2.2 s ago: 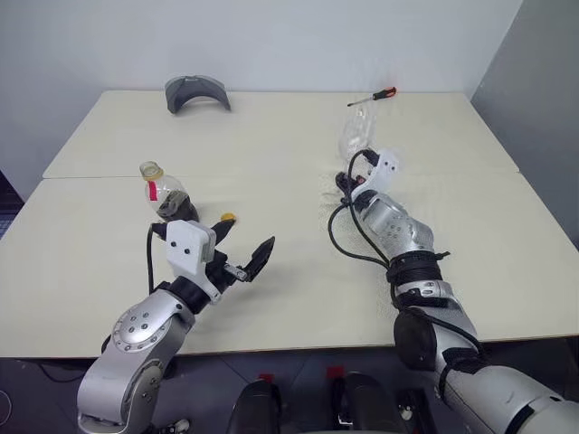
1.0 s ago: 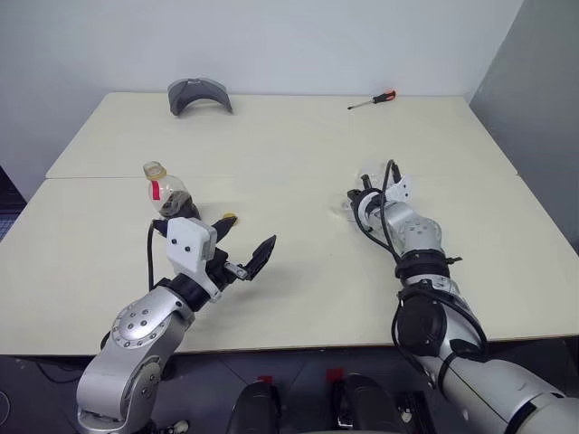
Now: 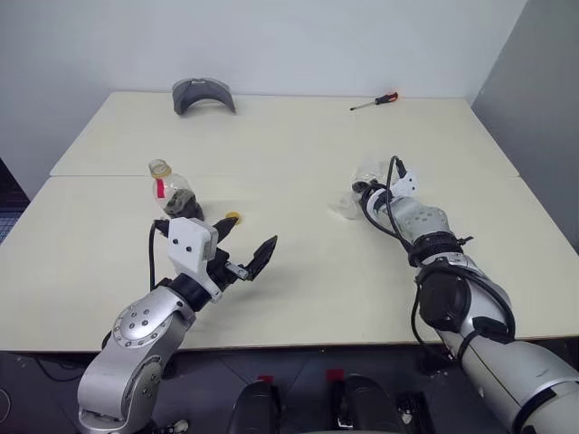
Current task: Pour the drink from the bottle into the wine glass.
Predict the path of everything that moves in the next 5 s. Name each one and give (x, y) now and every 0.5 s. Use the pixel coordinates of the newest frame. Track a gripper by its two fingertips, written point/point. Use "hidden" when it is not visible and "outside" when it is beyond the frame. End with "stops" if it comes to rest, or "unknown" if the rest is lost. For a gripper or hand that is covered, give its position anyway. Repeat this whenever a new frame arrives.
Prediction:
clear wine glass: (364, 184) (362, 177) (322, 155) (322, 160) (334, 165) (342, 168) (339, 163) (330, 160) (328, 174) (331, 179) (335, 183)
right gripper: (352, 193)/(357, 189) (349, 189)/(355, 185) (318, 172)/(324, 169) (320, 174)/(326, 171) (331, 179)/(337, 176) (339, 184)/(346, 181) (334, 180)/(340, 178) (326, 175)/(333, 172) (326, 187)/(332, 185) (329, 192)/(335, 190) (331, 198)/(338, 195)

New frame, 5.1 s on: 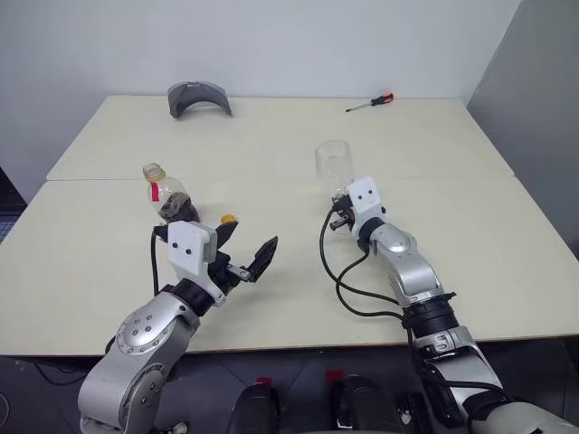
clear wine glass: (336, 184) (322, 170) (307, 154) (310, 163) (313, 170) (314, 171) (314, 172) (316, 172) stops
left gripper: (238, 221)/(278, 236) (238, 220)/(278, 235) (239, 219)/(278, 234) (239, 220)/(278, 235) (239, 221)/(278, 235) (234, 224)/(273, 237) (204, 222)/(246, 226) (160, 222)/(208, 217) (157, 214)/(205, 207) (155, 208)/(203, 201) (155, 201)/(202, 197)
right gripper: (332, 199)/(338, 196) (318, 186)/(324, 184) (301, 171)/(308, 168) (300, 184)/(315, 177) (297, 195)/(324, 184) (302, 204)/(337, 189) (330, 237)/(356, 215) (319, 260)/(338, 223) (313, 250)/(332, 214) (311, 246)/(332, 211) (310, 244)/(332, 210)

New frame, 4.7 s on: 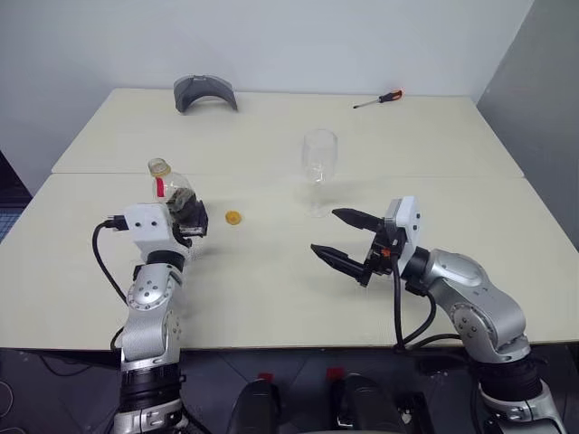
plastic cola bottle: (175, 194) (177, 194) (178, 193) (177, 193) (180, 192) (191, 181) (240, 128) (261, 123) (267, 115) (272, 107) (274, 104)
left gripper: (154, 205)/(201, 200) (156, 199)/(202, 195) (157, 195)/(203, 193) (161, 189)/(207, 188) (165, 184)/(204, 183) (176, 173)/(205, 174) (230, 121)/(258, 131) (253, 115)/(274, 132) (264, 105)/(280, 128) (272, 94)/(280, 119) (275, 91)/(279, 117)
right gripper: (310, 245)/(332, 211) (310, 243)/(333, 210) (310, 242)/(332, 209) (308, 239)/(331, 207) (307, 237)/(330, 204) (305, 231)/(328, 199) (312, 184)/(337, 155) (320, 166)/(349, 139) (322, 156)/(353, 129) (323, 150)/(355, 123) (323, 149)/(355, 122)

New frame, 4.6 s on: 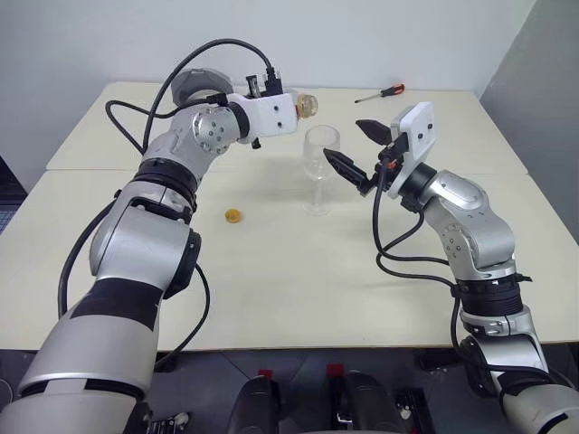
plastic cola bottle: (273, 106) (274, 104) (274, 102) (274, 100) (274, 99) (273, 98) stops
left gripper: (274, 92)/(280, 118) (276, 91)/(278, 116) (277, 90)/(277, 115) (278, 89)/(276, 114) (278, 88)/(276, 113) (278, 87)/(275, 112) (278, 87)/(274, 112) (278, 88)/(274, 113) (278, 86)/(273, 112) stops

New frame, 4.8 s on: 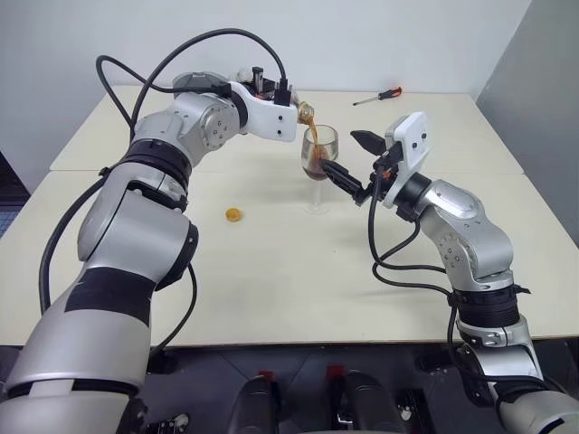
plastic cola bottle: (271, 95) (271, 93) (271, 91) (271, 89) (269, 87) (275, 104) (268, 114) (204, 138) (161, 168) (166, 190) (168, 191)
left gripper: (276, 84)/(271, 109) (276, 82)/(271, 107) (277, 80)/(271, 105) (276, 77)/(271, 102) (271, 74)/(272, 99) (272, 91)/(282, 115) (259, 102)/(280, 122) (192, 131)/(219, 139) (147, 165)/(176, 163) (148, 186)/(184, 184) (146, 189)/(192, 188)
right gripper: (318, 159)/(350, 132) (318, 159)/(350, 132) (318, 159)/(350, 132) (318, 159)/(350, 132) (318, 159)/(350, 132) (318, 160)/(350, 133) (316, 164)/(347, 137) (309, 196)/(336, 165) (301, 214)/(326, 182) (296, 204)/(322, 173) (298, 201)/(325, 171)

